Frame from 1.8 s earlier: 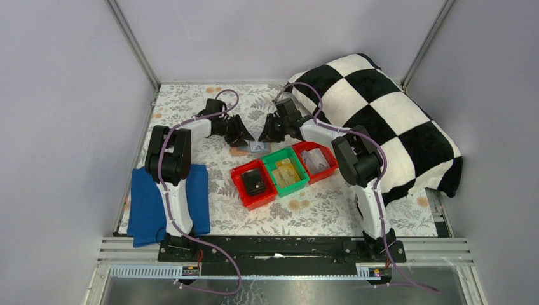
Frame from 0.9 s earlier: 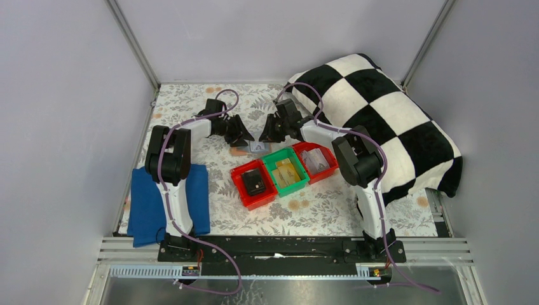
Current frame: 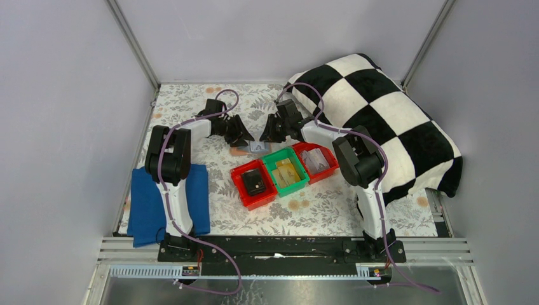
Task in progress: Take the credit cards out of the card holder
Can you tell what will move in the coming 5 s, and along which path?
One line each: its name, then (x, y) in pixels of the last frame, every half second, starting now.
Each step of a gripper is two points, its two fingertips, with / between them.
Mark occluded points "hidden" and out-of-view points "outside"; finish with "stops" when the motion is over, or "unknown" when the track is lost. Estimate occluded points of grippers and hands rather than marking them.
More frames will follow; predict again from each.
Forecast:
silver credit card: (258, 147) (258, 147) (258, 147) (258, 147) (256, 147) (254, 145) (250, 144) (249, 143) (246, 140) (243, 133) (246, 127)
robot's left gripper: (248, 144)/(254, 140) (248, 144)/(254, 140) (248, 144)/(254, 140) (248, 144)/(254, 140) (249, 144)/(253, 141) (249, 142)/(249, 142) (243, 142)/(243, 142) (243, 142)/(246, 140) (245, 141)/(245, 141) (236, 131)/(236, 131) (243, 123)/(243, 123)
robot's right gripper: (260, 138)/(264, 139) (260, 138)/(264, 139) (260, 139)/(264, 139) (259, 139)/(263, 140) (256, 141)/(260, 142) (257, 141)/(261, 142) (257, 140)/(261, 141) (257, 140)/(261, 141) (257, 140)/(261, 141) (257, 134)/(269, 137) (251, 123)/(259, 130)

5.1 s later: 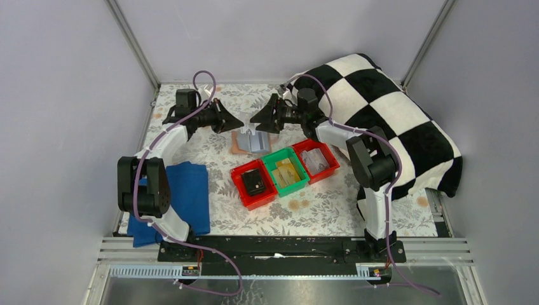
silver credit card: (248, 127) (250, 127) (259, 126) (311, 144) (312, 156) (314, 161) stops
robot's left gripper: (244, 124)/(244, 124) (246, 123)/(246, 123) (244, 131)/(250, 125) (237, 131)/(247, 125) (234, 131)/(246, 126) (238, 135)/(250, 129) (241, 141)/(251, 134) (237, 142)/(246, 135) stops
robot's right gripper: (250, 121)/(255, 127) (251, 122)/(252, 125) (264, 123)/(264, 123) (312, 137)/(312, 137) (314, 158)/(314, 158) (312, 154)/(326, 151) (265, 118)/(274, 118) (257, 135)/(265, 136) stops

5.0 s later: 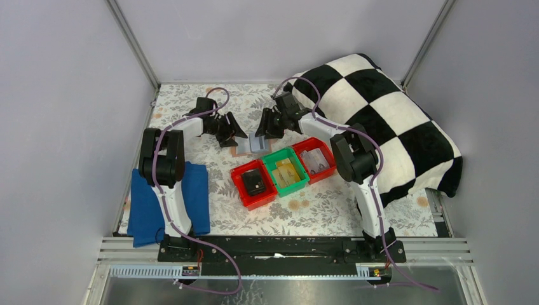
robot's left gripper: (238, 144)/(247, 137) (238, 145)/(247, 138) (239, 145)/(247, 138) (230, 140)/(239, 133) (223, 136)/(231, 127) (247, 137)/(254, 130) (248, 142)/(253, 137) (249, 145)/(253, 141) (249, 145)/(253, 141) (248, 145)/(251, 142) (248, 145)/(248, 145)
robot's right gripper: (255, 134)/(264, 136) (254, 135)/(263, 137) (248, 136)/(256, 138) (240, 140)/(248, 141) (236, 135)/(243, 137) (257, 135)/(263, 137) (259, 134)/(264, 136) (259, 134)/(263, 136) stops

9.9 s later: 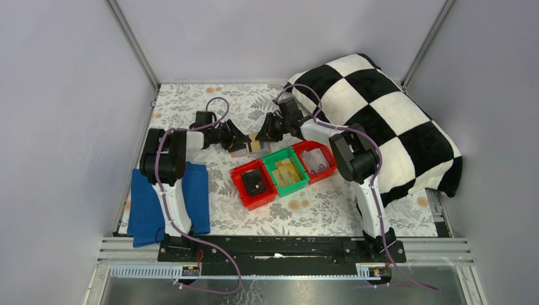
gold credit card: (254, 143) (256, 143) (254, 142) (247, 142) (245, 135) (247, 129) (263, 139) (286, 154) (290, 164) (288, 171) (287, 172)
robot's left gripper: (248, 146)/(252, 141) (253, 146)/(253, 145) (252, 146)/(252, 146) (243, 145)/(243, 145) (241, 138)/(241, 138) (242, 133)/(242, 133) (236, 136)/(241, 132) (235, 136)/(240, 131) (236, 137)/(242, 131) (238, 138)/(244, 133) (246, 136)/(251, 131)
robot's right gripper: (255, 138)/(258, 139) (253, 140)/(256, 141) (253, 140)/(256, 141) (254, 140)/(258, 142) (248, 135)/(256, 137) (246, 132)/(247, 132) (274, 131)/(274, 131) (294, 154)/(294, 154) (292, 163)/(293, 163) (277, 171)/(287, 167) (262, 132)/(270, 130)

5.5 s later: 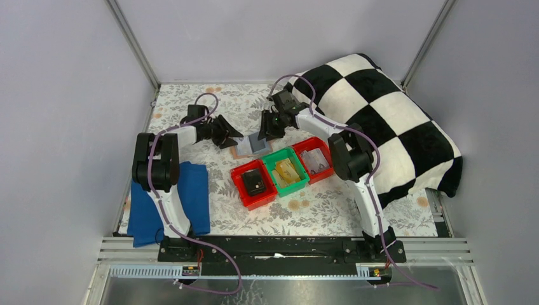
tan card holder with clear sleeves: (251, 145) (247, 146) (243, 147) (240, 148) stops
robot's left gripper: (238, 143)/(243, 136) (238, 146)/(243, 139) (238, 146)/(243, 139) (236, 147)/(242, 140) (226, 144)/(231, 137) (228, 145)/(233, 138) (229, 145)/(233, 138) (229, 145)/(234, 138) (220, 145)/(225, 138) stops
robot's right gripper: (257, 138)/(265, 138) (254, 138)/(261, 139) (248, 140)/(255, 142) (243, 143)/(250, 144) (244, 143)/(251, 144) (242, 142)/(249, 144) (238, 139)/(246, 142) (242, 141)/(249, 144) (244, 140)/(252, 143) (242, 139)/(249, 143) (230, 132)/(237, 135)

